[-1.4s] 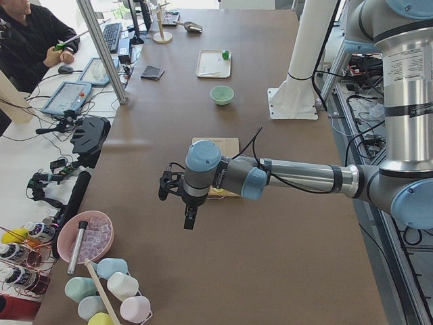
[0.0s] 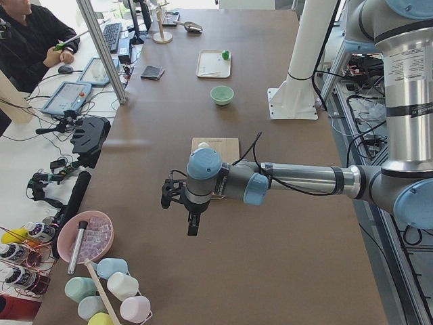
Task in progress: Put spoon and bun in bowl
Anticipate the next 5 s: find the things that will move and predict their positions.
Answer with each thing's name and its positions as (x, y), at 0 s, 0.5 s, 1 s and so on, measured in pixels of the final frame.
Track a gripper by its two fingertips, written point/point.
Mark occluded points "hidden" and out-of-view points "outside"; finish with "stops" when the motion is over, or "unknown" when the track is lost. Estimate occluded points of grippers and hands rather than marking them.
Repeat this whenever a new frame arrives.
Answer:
robot's left gripper: (191, 232)/(194, 208) (190, 230)/(193, 206) (181, 220)/(186, 197) (169, 195)/(178, 175) (160, 182)/(171, 164) (155, 177)/(165, 160) (155, 176)/(164, 159) (153, 176)/(163, 159) stops
robot's right gripper: (217, 5)/outside (218, 5)/outside (216, 6)/(216, 0) (211, 11)/(208, 6) (206, 29)/(203, 24) (204, 47)/(203, 41) (205, 64)/(205, 57) (205, 73)/(205, 67) (206, 75)/(206, 71) stops

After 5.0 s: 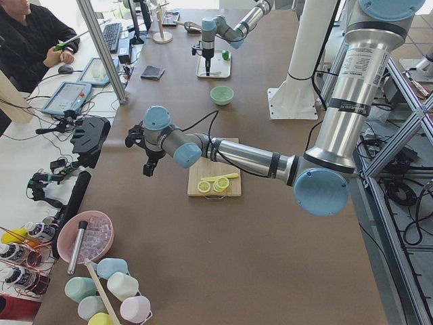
white spoon: (210, 73) (208, 70) (205, 67) (207, 69) (210, 72) (211, 74) hidden hidden hidden (214, 92) (214, 92)
white bun: hidden hidden (204, 148) (204, 148) (203, 144) (201, 132) (201, 120) (201, 108) (201, 96) (214, 95) (222, 97)
robot's left gripper: (151, 174)/(161, 157) (152, 164)/(161, 147) (174, 150)/(181, 135) (195, 150)/(200, 136) (203, 150)/(207, 139) (201, 140)/(202, 137) (195, 113)/(196, 110) (195, 102)/(195, 100) (200, 96)/(200, 94) (214, 90)/(214, 88) (219, 92)/(219, 90)
robot's right gripper: (208, 76)/(208, 74) (205, 71)/(205, 69) (201, 67)/(201, 66) (201, 72)/(201, 71) (205, 74)/(205, 73) (205, 74)/(206, 74) (211, 82)/(211, 81) (217, 90)/(217, 89) (213, 87)/(213, 82) (200, 66)/(202, 61) (197, 56)/(198, 52)

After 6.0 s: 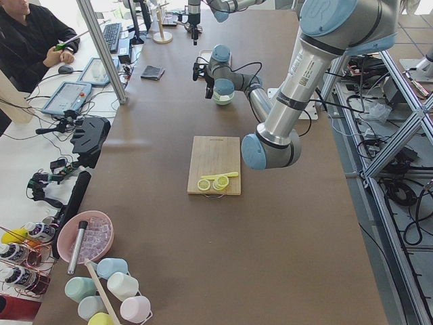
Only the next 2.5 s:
robot's left gripper: (207, 98)/(208, 84) (178, 119)/(183, 107) (157, 165)/(163, 149) (155, 203)/(162, 183) (164, 219)/(169, 197) (171, 218)/(175, 196)
robot's right gripper: (195, 46)/(193, 40) (195, 32)/(193, 26) (196, 18)/(197, 13) (199, 7)/(198, 3) (205, 8)/(205, 3) (207, 7)/(207, 2)

